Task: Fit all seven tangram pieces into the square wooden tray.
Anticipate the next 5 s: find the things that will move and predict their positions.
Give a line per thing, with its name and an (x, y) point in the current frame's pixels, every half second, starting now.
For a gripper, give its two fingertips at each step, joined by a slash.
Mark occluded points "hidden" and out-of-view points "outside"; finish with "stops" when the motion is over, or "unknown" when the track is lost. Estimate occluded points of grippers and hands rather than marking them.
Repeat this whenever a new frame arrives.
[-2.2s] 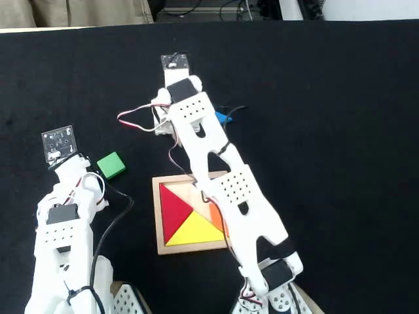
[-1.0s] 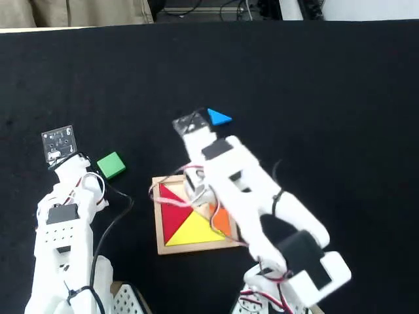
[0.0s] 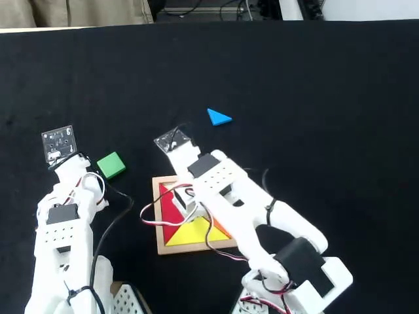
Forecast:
right gripper: (196, 197)/(210, 187) (195, 186)/(209, 176) (194, 179)/(208, 169) (195, 186)/(208, 177) (195, 189)/(208, 180) (191, 193)/(204, 184) (190, 189)/(203, 179) (194, 155)/(207, 146) (214, 134)/(226, 128) (222, 124)/(233, 117) (223, 122)/(235, 114)

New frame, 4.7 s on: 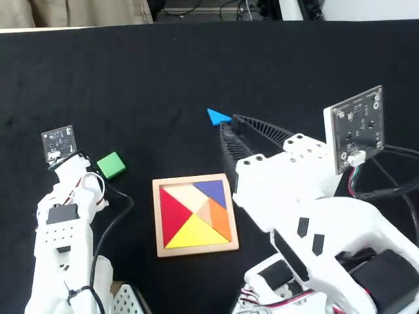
green square: (111, 165) (111, 165) (111, 165) (112, 165) (112, 165) (112, 165) (113, 165) (132, 170) (154, 176) (173, 184) (187, 196)
left gripper: (71, 171)/(79, 170) (71, 171)/(79, 170) (71, 165)/(103, 159) (81, 168)/(112, 157) (91, 170)/(122, 155) (97, 170)/(126, 154) (96, 166)/(122, 154) (118, 169)/(145, 161) (142, 173)/(174, 168) (163, 179)/(196, 177) (177, 188)/(209, 191)
right gripper: (221, 122)/(234, 115) (224, 122)/(236, 114) (264, 130)/(274, 127) (256, 136)/(265, 133) (248, 143)/(256, 139) (243, 146)/(251, 143) (243, 145)/(251, 141) (257, 142)/(265, 138) (274, 138)/(282, 134) (285, 136)/(294, 132) (290, 135)/(298, 132)

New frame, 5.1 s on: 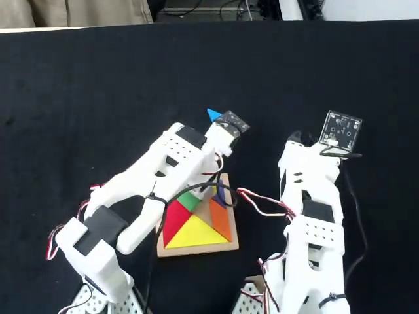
left gripper: (179, 190)/(211, 194) (179, 190)/(212, 194) (176, 180)/(199, 181) (174, 176)/(187, 176) (177, 189)/(185, 190) (184, 179)/(192, 179) (192, 141)/(202, 138) (197, 129)/(210, 124) (201, 123)/(216, 118) (205, 118)/(223, 112) (206, 119)/(222, 115)
right gripper: (291, 135)/(299, 132) (291, 135)/(299, 132) (291, 135)/(299, 132) (291, 135)/(299, 132) (291, 135)/(299, 132) (293, 135)/(302, 131) (300, 134)/(310, 131) (316, 140)/(325, 137) (334, 146)/(343, 145) (353, 153)/(360, 153) (343, 154)/(353, 156)

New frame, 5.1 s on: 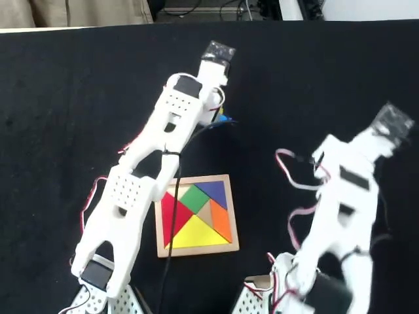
small blue triangle: (218, 119) (221, 114) (221, 120) (207, 141) (188, 148) (178, 157) hidden hidden hidden hidden hidden
left gripper: (206, 119)/(221, 116) (211, 112)/(224, 108) (214, 119)/(228, 119) (206, 132)/(224, 135) (187, 140)/(202, 144) (172, 155)/(186, 163) (167, 168)/(180, 176) (169, 168)/(183, 173) (169, 163)/(183, 167) (169, 159)/(183, 163) (169, 155)/(183, 162)
right gripper: (340, 154)/(351, 156) (340, 149)/(351, 151) (341, 150)/(352, 152) (341, 150)/(352, 152) (341, 150)/(352, 152) (341, 150)/(352, 152) (338, 149)/(348, 151) (334, 148)/(345, 150) stops

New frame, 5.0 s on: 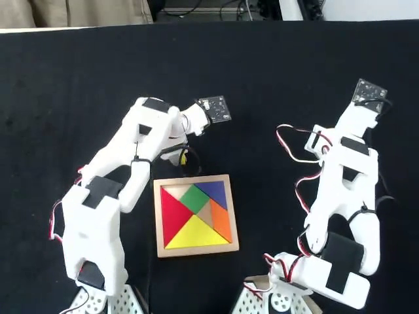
small blue triangle: hidden (176, 150) (176, 148) (178, 135) (179, 118) hidden hidden hidden hidden (181, 137) hidden
left gripper: (169, 155)/(183, 162) (162, 151)/(174, 158) (160, 149)/(171, 154) (165, 137)/(175, 140) (169, 125)/(182, 126) (171, 127)/(189, 127) (172, 129)/(195, 127) (173, 130)/(198, 128) (173, 130)/(196, 129) (177, 130)/(198, 131) (179, 159)/(194, 168)

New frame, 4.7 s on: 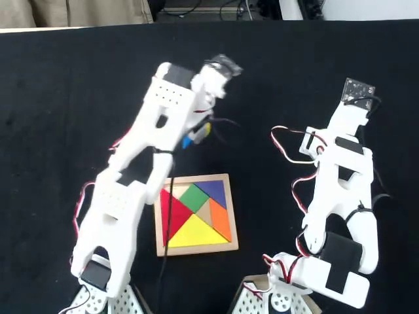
small blue triangle: (186, 139) hidden hidden (174, 206) (174, 206) (174, 206) (176, 207) (177, 206) (177, 206) (177, 207) (180, 204)
left gripper: (184, 131)/(205, 134) (176, 178)/(187, 191) (172, 198)/(179, 214) (169, 198)/(179, 214) (150, 198)/(164, 208) (133, 206)/(147, 211) (152, 209)/(162, 215) (161, 206)/(169, 212) (162, 206)/(170, 212) (162, 206)/(170, 212) (169, 202)/(177, 208)
right gripper: (326, 148)/(336, 150) (326, 149)/(336, 151) (325, 151)/(335, 153) (325, 151)/(335, 153) (279, 166)/(290, 163) (223, 188)/(233, 182) (254, 172)/(264, 169) (264, 165)/(274, 162) stops

